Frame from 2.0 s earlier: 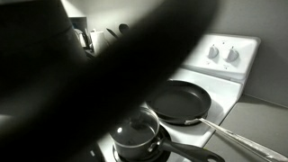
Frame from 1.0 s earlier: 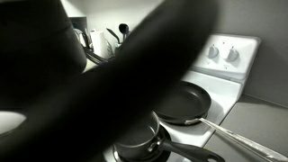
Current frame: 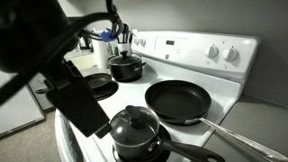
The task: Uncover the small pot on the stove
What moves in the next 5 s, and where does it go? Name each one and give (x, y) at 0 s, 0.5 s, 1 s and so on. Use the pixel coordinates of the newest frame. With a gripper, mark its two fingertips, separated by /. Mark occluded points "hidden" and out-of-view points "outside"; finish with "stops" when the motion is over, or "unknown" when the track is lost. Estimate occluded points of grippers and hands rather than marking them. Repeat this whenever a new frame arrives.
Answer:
black two-finger gripper: (104, 135)/(109, 129) (113, 125)/(117, 120) (122, 115)/(126, 111) (125, 118)/(130, 111) (128, 121)/(134, 111) (128, 125)/(135, 111) (114, 131)/(129, 111) (99, 137)/(122, 111) (97, 136)/(124, 110) (106, 128)/(134, 108) (114, 116)/(141, 100)

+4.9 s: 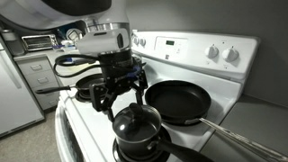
small glass lid with black knob: (137, 122) (137, 122) (137, 122) (137, 122) (136, 122) (135, 124) (136, 122) (133, 119) (126, 106) (109, 98) (99, 101)
black two-finger gripper: (112, 122)/(141, 106) (118, 109)/(144, 93) (128, 117)/(154, 99) (127, 125)/(153, 109) (124, 127)/(149, 112) (128, 122)/(144, 114) (131, 118)/(141, 113) (128, 115)/(137, 110) (119, 100)/(129, 96) (102, 93)/(111, 90) (93, 96)/(102, 93)

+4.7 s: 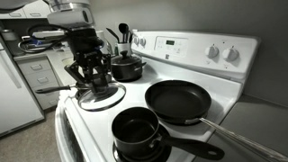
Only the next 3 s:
small glass lid with black knob: (102, 96) (98, 103) (93, 110) (107, 108) (119, 105) (122, 104) (124, 104)
black two-finger gripper: (96, 91)/(105, 88) (92, 99)/(101, 96) (88, 106)/(96, 103) (102, 104)/(110, 102) (115, 101)/(122, 99) (117, 100)/(126, 97) (117, 101)/(127, 97)

